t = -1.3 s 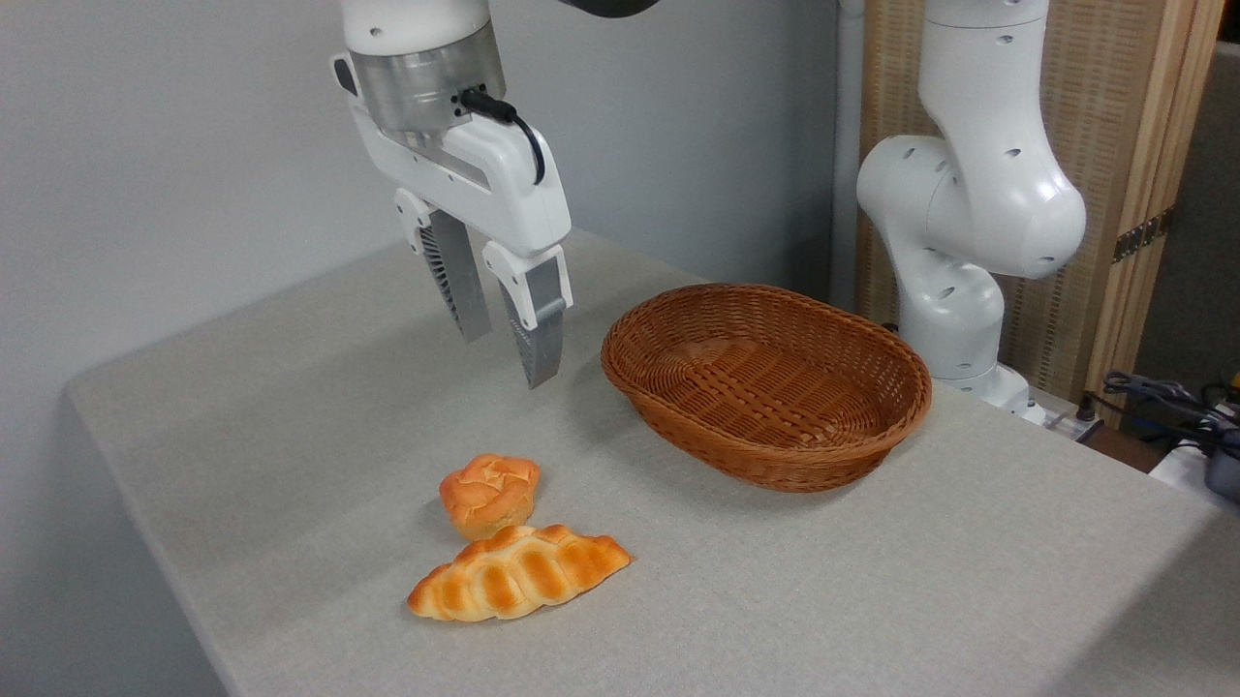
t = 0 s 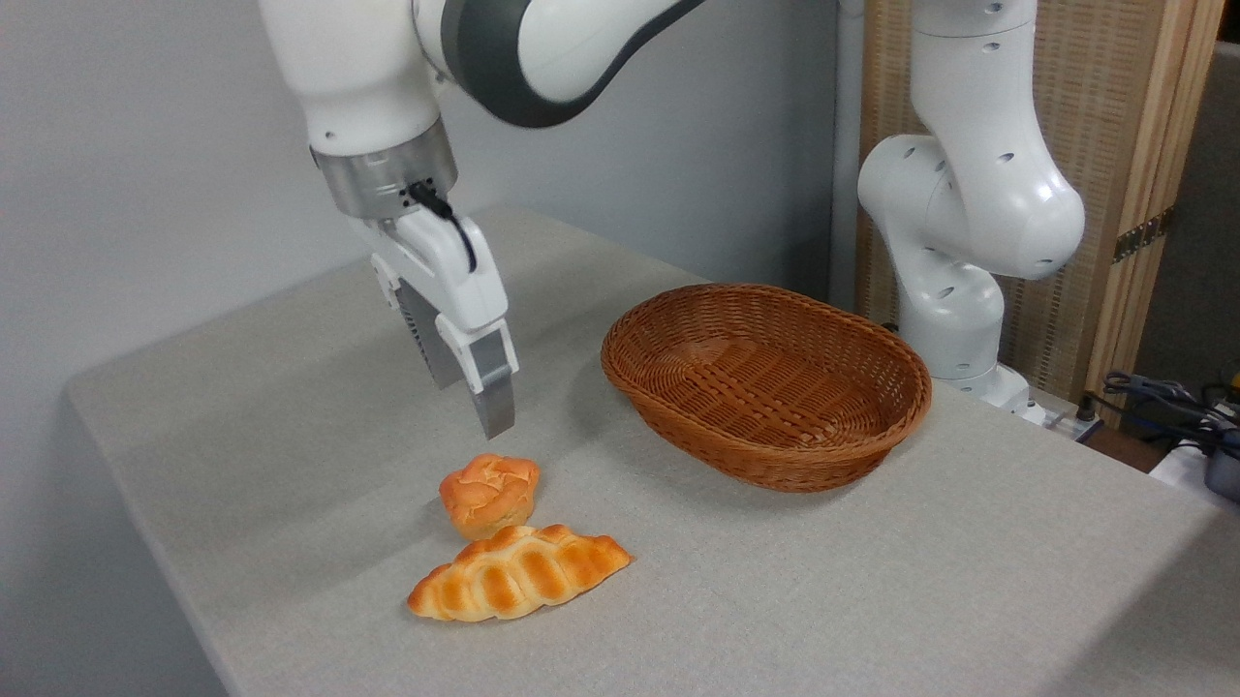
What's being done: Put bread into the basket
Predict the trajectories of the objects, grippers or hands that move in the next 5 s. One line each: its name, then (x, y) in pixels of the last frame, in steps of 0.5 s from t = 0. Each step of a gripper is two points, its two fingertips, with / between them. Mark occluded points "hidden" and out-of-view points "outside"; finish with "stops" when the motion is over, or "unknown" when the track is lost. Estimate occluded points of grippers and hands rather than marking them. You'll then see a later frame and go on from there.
round bread roll: (490, 496) (490, 496) (488, 493) (485, 486) (487, 488) (485, 489) (477, 451) (517, 366) (613, 342) (661, 335) (695, 378)
robot gripper: (500, 432)/(449, 383) (503, 477)/(456, 427) (512, 508)/(468, 461) (511, 511)/(469, 467) (507, 509)/(478, 478) (498, 502)/(480, 483) (487, 459)/(473, 444) (531, 374)/(513, 358) (626, 351)/(609, 336) (675, 347)/(657, 331) (687, 356)/(655, 325)

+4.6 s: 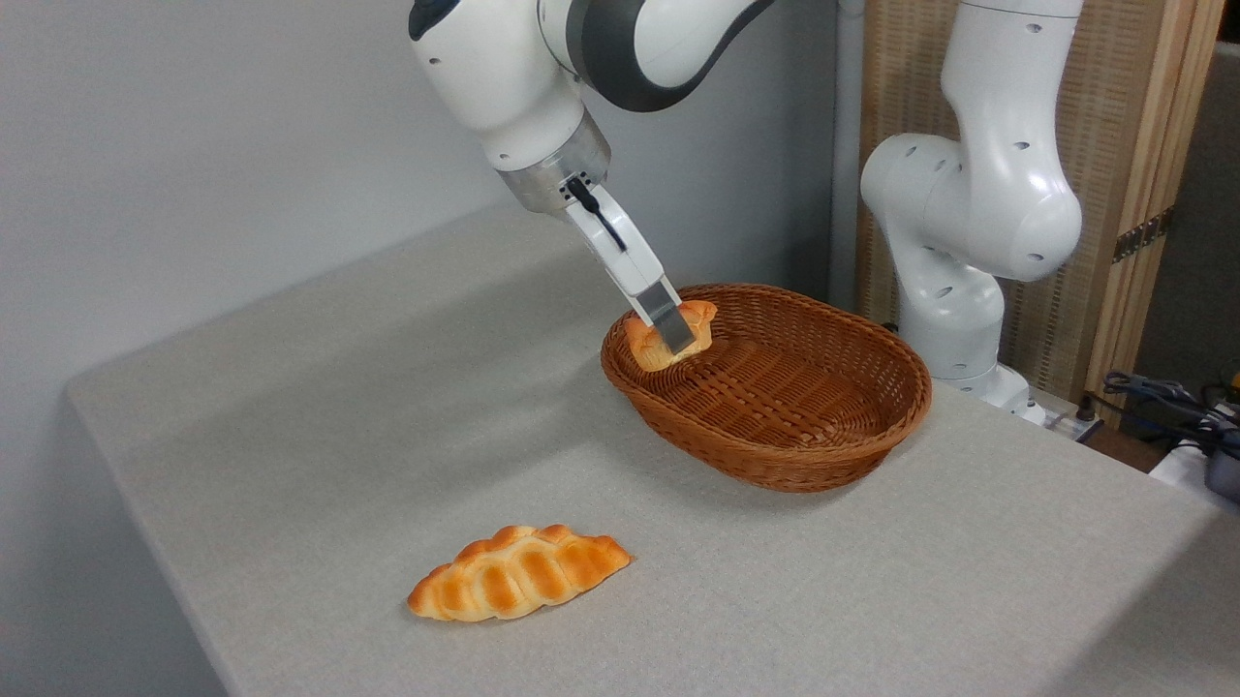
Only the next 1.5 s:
round bread roll: (668, 335) (701, 389) stops
robot gripper: (682, 347)/(665, 331) (688, 358)/(653, 323) (592, 381)/(552, 338) (535, 395)/(492, 347)

